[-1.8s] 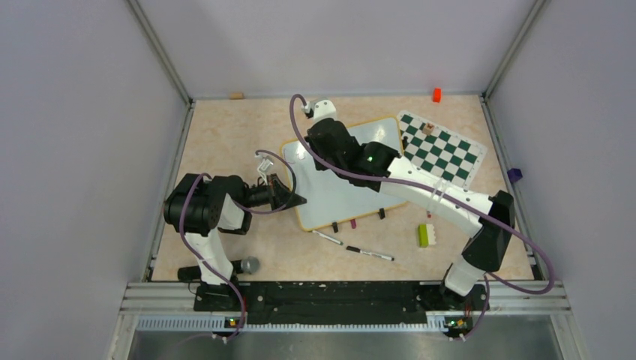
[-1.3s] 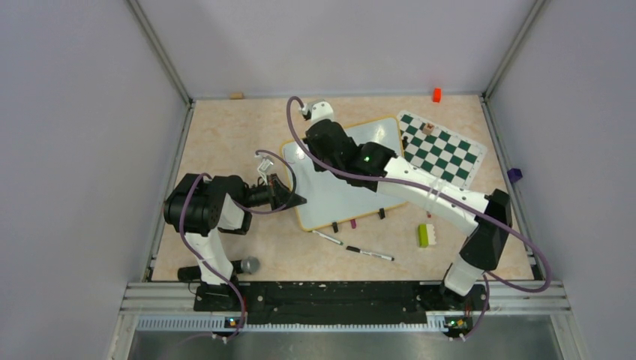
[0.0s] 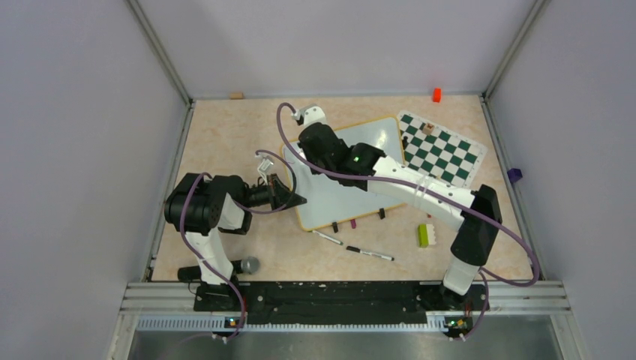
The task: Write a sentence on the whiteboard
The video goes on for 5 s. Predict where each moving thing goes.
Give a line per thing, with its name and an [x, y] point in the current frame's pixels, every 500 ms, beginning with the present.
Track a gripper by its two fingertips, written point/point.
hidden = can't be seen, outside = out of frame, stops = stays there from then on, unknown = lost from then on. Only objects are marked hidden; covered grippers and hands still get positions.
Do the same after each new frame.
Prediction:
robot's right gripper: [313, 157]/[315, 156] [317, 162]/[319, 161] [317, 160]/[319, 159] [316, 153]/[318, 153] [319, 151]/[321, 150] [323, 153]/[325, 152] stops

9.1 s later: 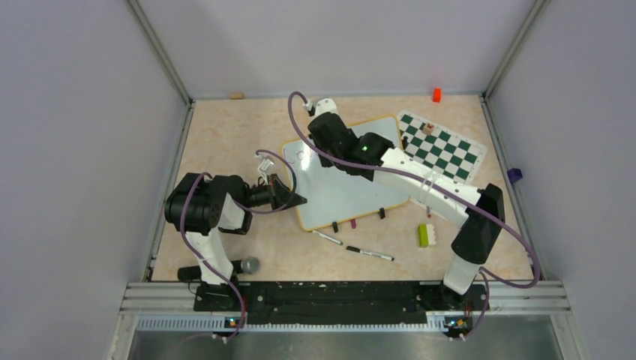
robot's right gripper: [325, 151]/[327, 150] [325, 150]/[327, 149] [355, 164]/[357, 163] [359, 161]/[362, 160] [359, 164]/[361, 163] [355, 169]/[357, 168] [348, 143]/[350, 142] [345, 151]/[347, 150] [334, 166]/[336, 165] [330, 171]/[332, 170] [327, 171]/[329, 170]

